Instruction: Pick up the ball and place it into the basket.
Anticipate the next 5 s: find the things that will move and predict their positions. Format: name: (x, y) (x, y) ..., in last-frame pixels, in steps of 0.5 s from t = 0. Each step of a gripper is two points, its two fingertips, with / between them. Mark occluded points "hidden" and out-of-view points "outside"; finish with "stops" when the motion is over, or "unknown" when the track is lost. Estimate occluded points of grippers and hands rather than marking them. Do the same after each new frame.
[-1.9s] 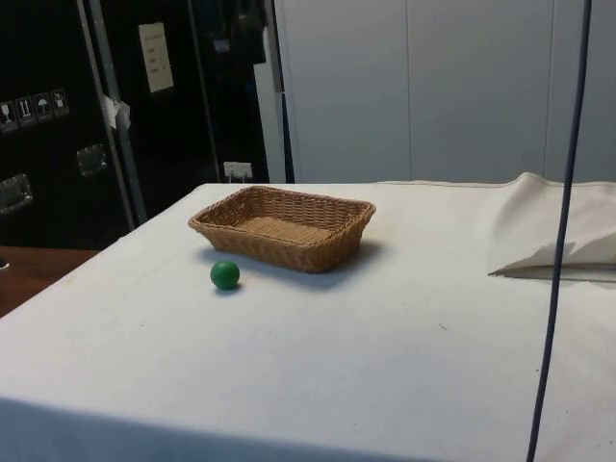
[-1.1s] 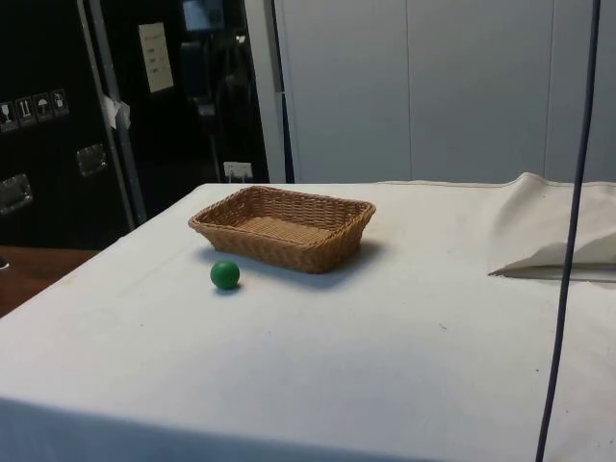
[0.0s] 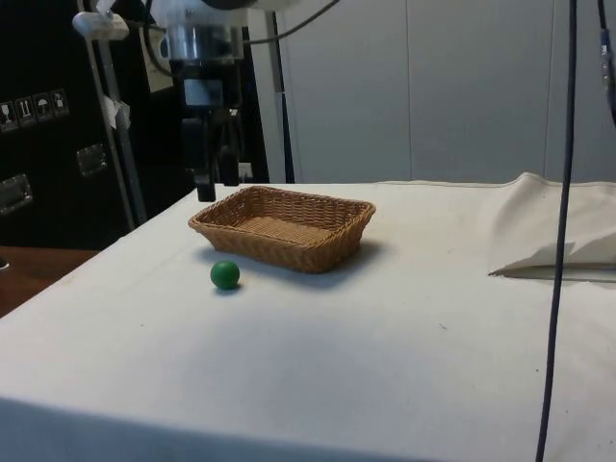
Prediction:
green ball: (225, 274) (225, 274) (225, 274) (224, 277) (222, 284) (221, 266) (224, 232) (229, 195) (249, 176) (268, 176) (283, 190)
black robot gripper: (207, 198)/(231, 183) (216, 227)/(237, 210) (204, 267)/(226, 245) (203, 291)/(226, 265) (209, 298)/(222, 278) (209, 279)/(221, 262) (212, 244)/(224, 230) (217, 206)/(229, 193) (237, 187)/(248, 175) (257, 187)/(268, 175) (274, 201)/(283, 188)

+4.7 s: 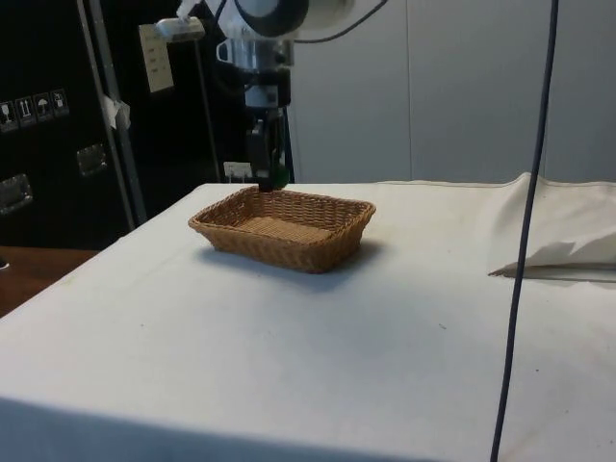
green ball: (275, 176) (289, 199) (294, 213) (298, 226) (305, 225) (308, 223) (311, 221) stops
black robot gripper: (266, 188)/(275, 175) (280, 210)/(289, 196) (285, 225)/(294, 209) (287, 235)/(297, 219) (285, 234)/(300, 214) (276, 210)/(292, 193) (266, 181)/(282, 167) (257, 154)/(272, 143) (254, 136)/(265, 126) (252, 133)/(260, 126) (245, 143)/(252, 135)

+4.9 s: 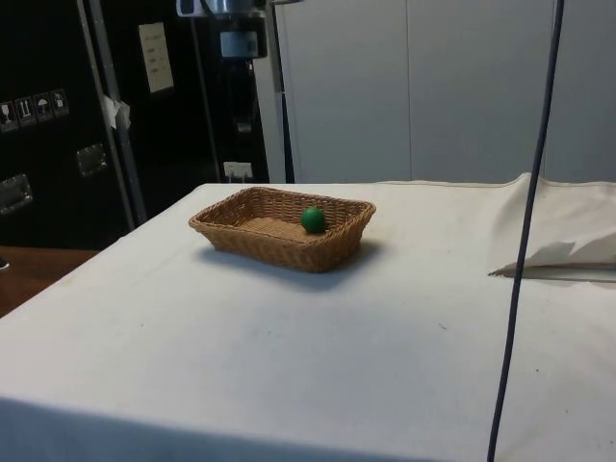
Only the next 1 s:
black robot gripper: (245, 143)/(252, 135) (242, 143)/(251, 134) (234, 133)/(248, 125)

